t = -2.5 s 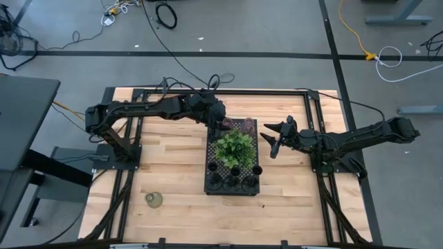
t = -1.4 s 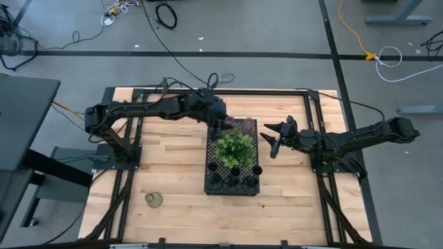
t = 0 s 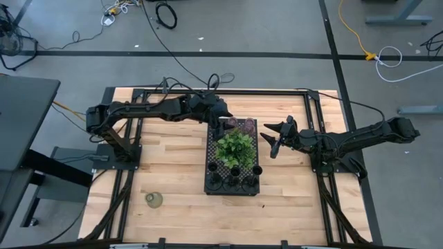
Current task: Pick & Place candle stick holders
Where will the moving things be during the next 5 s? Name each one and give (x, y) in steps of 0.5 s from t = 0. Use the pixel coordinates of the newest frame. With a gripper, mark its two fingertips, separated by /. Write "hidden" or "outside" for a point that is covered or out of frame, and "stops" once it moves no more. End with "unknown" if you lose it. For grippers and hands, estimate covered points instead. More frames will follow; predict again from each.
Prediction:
green glass candlestick holder: (154, 200) (154, 200) (154, 200) (154, 200) (154, 200) (154, 200) (154, 200) (154, 200) (155, 199) (158, 199) (163, 199)
robot's left gripper: (232, 117)/(234, 126) (229, 113)/(230, 123) (199, 116)/(201, 126) (172, 140)/(173, 149) (161, 159)/(163, 169) (151, 184)/(154, 194) (140, 200)/(147, 210) (142, 205)/(149, 214) (146, 200)/(154, 207) (153, 197)/(159, 202) (159, 200)/(161, 202)

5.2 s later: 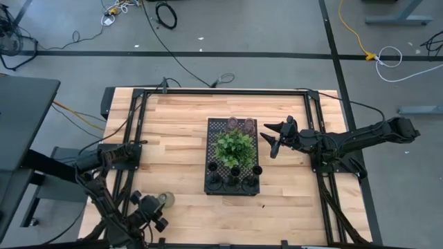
green glass candlestick holder: (165, 199) (170, 199) (173, 198) (174, 196) (174, 188) (175, 162) (182, 137) (199, 128) (212, 127) (215, 126) (218, 126)
robot's left gripper: (160, 198)/(164, 202) (165, 194)/(172, 202) (169, 191)/(176, 199) (172, 191)/(177, 196) (170, 183)/(175, 188) (171, 155)/(176, 162) (181, 131)/(186, 138) (203, 119)/(206, 127) (214, 117)/(216, 124) (220, 117)/(222, 124) (219, 116)/(221, 122)

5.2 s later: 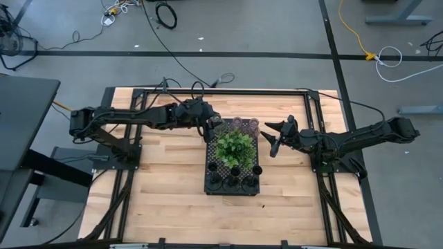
robot's left gripper: (219, 116)/(221, 122) (218, 117)/(221, 124) (218, 117)/(220, 124) (219, 115)/(222, 122) (217, 114)/(220, 122) (216, 112)/(221, 124) (211, 108)/(216, 120) (191, 128)/(193, 142) (181, 144)/(183, 157) (182, 153)/(182, 166) (182, 155)/(181, 167)
robot's right gripper: (260, 131)/(265, 124) (258, 128)/(263, 121) (256, 128)/(262, 121) (256, 129)/(260, 122) (256, 129)/(260, 122) (256, 128)/(261, 121) (259, 128)/(264, 121) (263, 140)/(266, 132) (270, 162)/(268, 153) (267, 175)/(266, 168) (260, 171)/(261, 165)

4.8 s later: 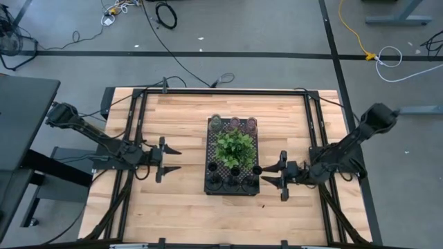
robot's left gripper: (182, 155)/(181, 167) (182, 155)/(181, 167) (182, 155)/(181, 167) (182, 155)/(181, 167) (174, 140)/(173, 153) (160, 124)/(158, 135) (160, 124)/(159, 135) (160, 119)/(159, 129) (158, 112)/(159, 122) (157, 111)/(159, 120) (155, 107)/(158, 116)
robot's right gripper: (261, 176)/(261, 170) (267, 165)/(267, 160) (264, 152)/(265, 147) (265, 150)/(266, 145) (273, 143)/(273, 139) (293, 128)/(292, 125) (311, 111)/(309, 108) (308, 109)/(306, 107) (280, 152)/(279, 146) stops

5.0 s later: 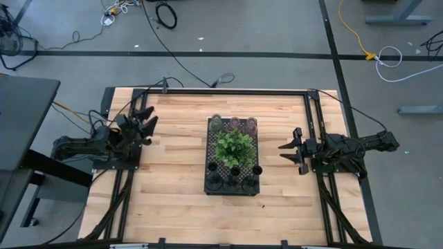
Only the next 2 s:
robot's left gripper: (155, 107)/(158, 116) (171, 124)/(175, 134) stops

